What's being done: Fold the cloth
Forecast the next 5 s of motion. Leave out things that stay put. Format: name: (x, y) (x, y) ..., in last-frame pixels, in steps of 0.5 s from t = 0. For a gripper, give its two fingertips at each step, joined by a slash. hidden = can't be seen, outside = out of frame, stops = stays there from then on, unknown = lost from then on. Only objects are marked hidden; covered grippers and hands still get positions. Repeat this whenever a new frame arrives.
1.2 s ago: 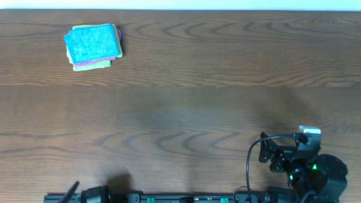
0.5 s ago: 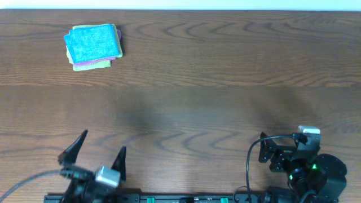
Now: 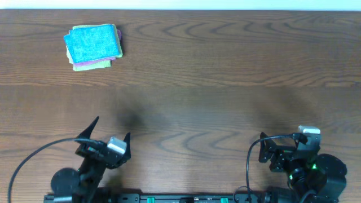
robot's left gripper: (101, 117)/(129, 133) (109, 120)/(132, 136) (110, 120)/(133, 136) (88, 129)/(114, 123) (77, 131)/(105, 124) stops
robot's right gripper: (262, 134)/(293, 136) (262, 134)/(293, 136) (262, 134)/(293, 136) (262, 134)/(293, 136) (262, 134)/(293, 136) (262, 134)/(293, 136) (262, 134)/(293, 136) (266, 130)/(298, 131) (256, 135)/(285, 135) (248, 135)/(277, 130) (249, 133)/(278, 128)

